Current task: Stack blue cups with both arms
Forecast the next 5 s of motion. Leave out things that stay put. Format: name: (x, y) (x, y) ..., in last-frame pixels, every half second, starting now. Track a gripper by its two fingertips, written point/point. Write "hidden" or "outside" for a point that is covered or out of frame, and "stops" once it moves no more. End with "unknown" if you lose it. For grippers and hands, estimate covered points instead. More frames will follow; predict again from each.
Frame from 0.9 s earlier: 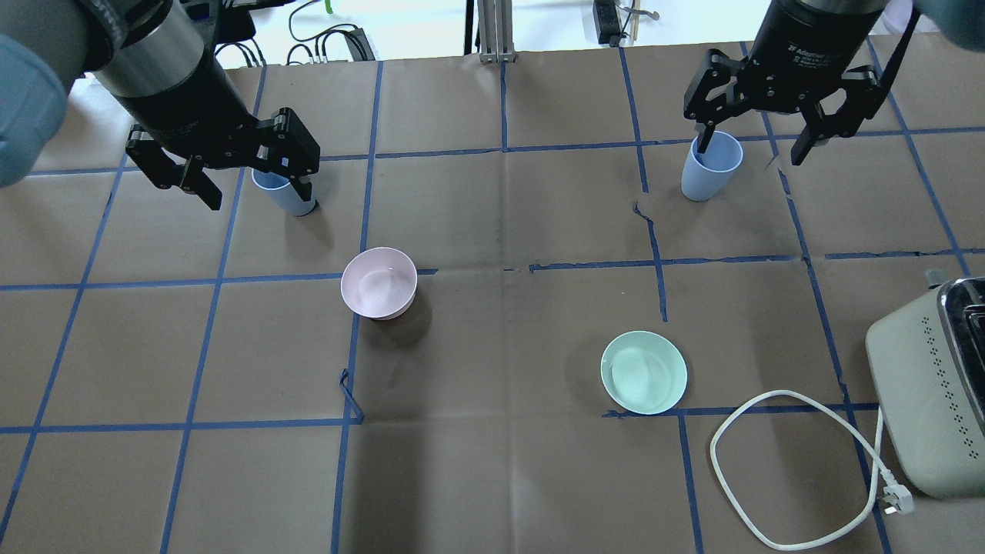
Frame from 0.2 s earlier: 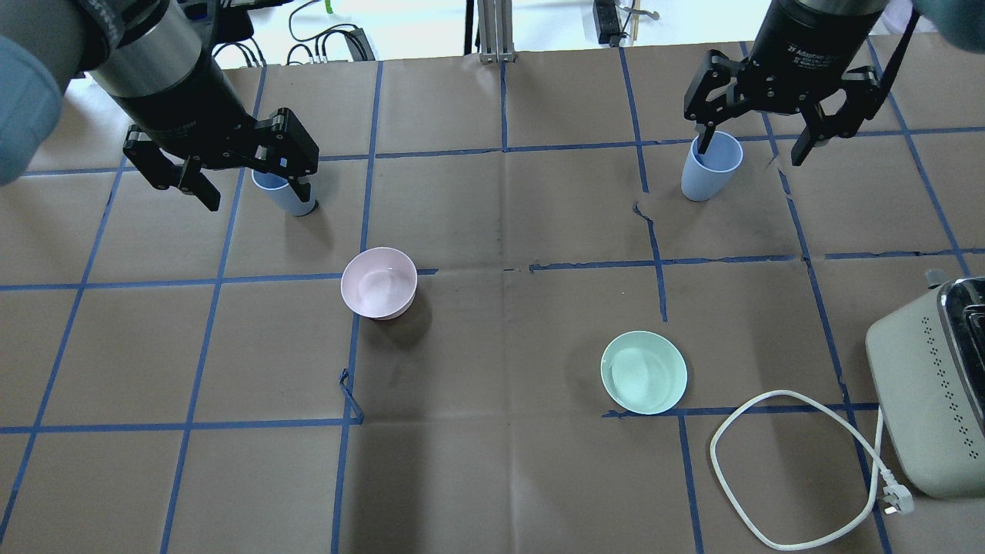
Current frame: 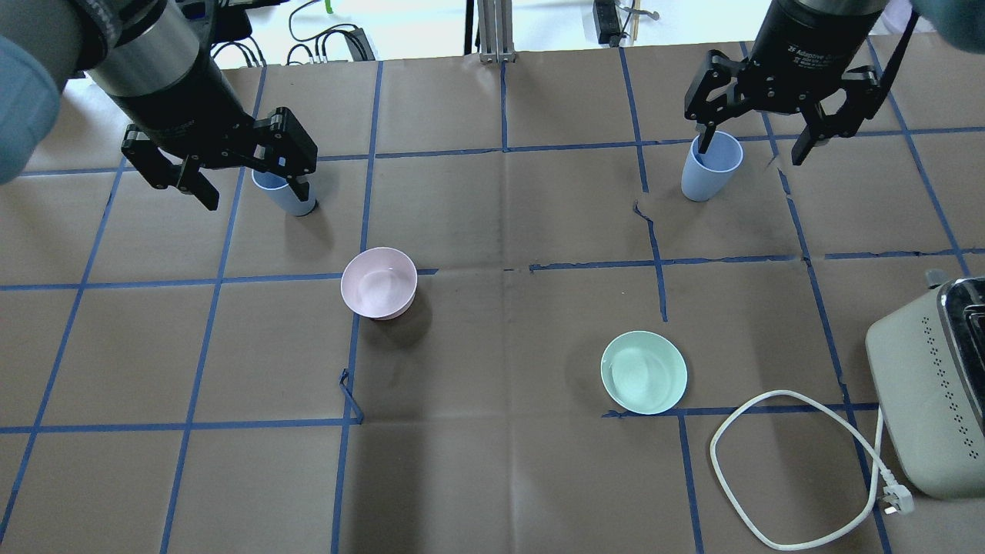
blue cup: (285, 182) (285, 182) (285, 182) (285, 182) (285, 182) (285, 182) (285, 184) (327, 171) (402, 176) (477, 181) (512, 183)
blue cup: (711, 165) (711, 165) (711, 165) (711, 165) (711, 165) (711, 165) (712, 167) (725, 150) (741, 130) (758, 111) (762, 94)
robot's left gripper: (222, 204)/(304, 195) (214, 203)/(296, 194) (224, 177)/(296, 171) (235, 140)/(296, 137) (256, 151)/(311, 149) (278, 173)/(320, 171) (299, 179)/(307, 179) (343, 163)/(346, 163) (463, 164)/(465, 163) (521, 176)/(524, 175) (504, 175)/(542, 165)
robot's right gripper: (705, 145)/(790, 156) (757, 98)/(838, 101) (759, 88)/(827, 88) (734, 127)/(793, 127) (721, 162)/(777, 162) (720, 164)/(774, 165) (735, 168)/(755, 168) (752, 145)/(756, 145) (794, 90)/(797, 90) (806, 90)/(810, 90) (803, 88)/(807, 88)

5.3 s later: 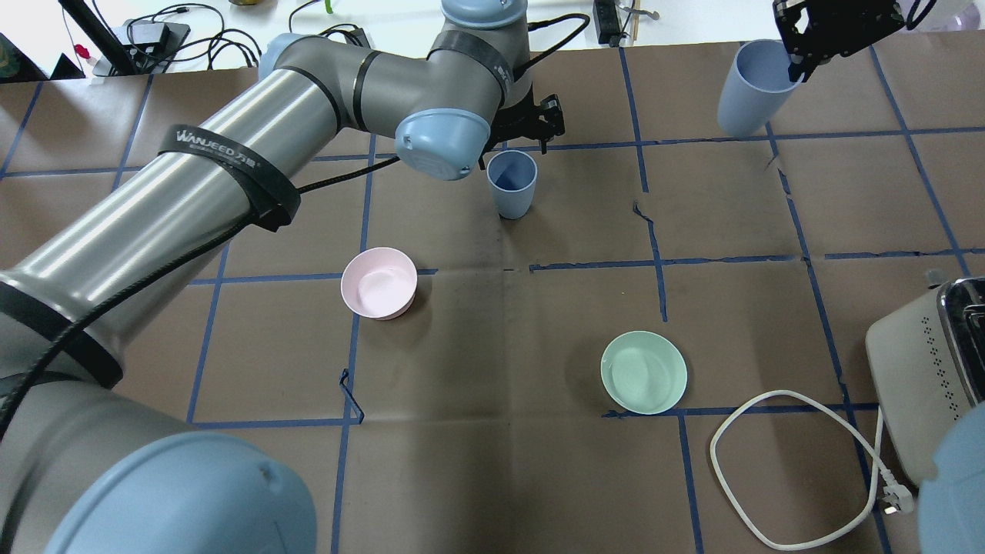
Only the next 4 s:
blue cup: (757, 86) (668, 66) (560, 85) (512, 117) (512, 146) (512, 155) (511, 165) stops
robot's left gripper: (484, 163)/(536, 150) (384, 145)/(451, 137) (297, 140)/(374, 136) (256, 178)/(338, 175) (248, 190)/(330, 186) (242, 190)/(325, 185) stops
robot's right gripper: (793, 77)/(797, 77) (705, 57)/(708, 57) (577, 79)/(580, 80) (538, 111)/(542, 111) (539, 142)/(542, 143) (535, 150)/(540, 151) (521, 127)/(562, 133) (577, 75)/(644, 81) (687, 87)/(767, 86)

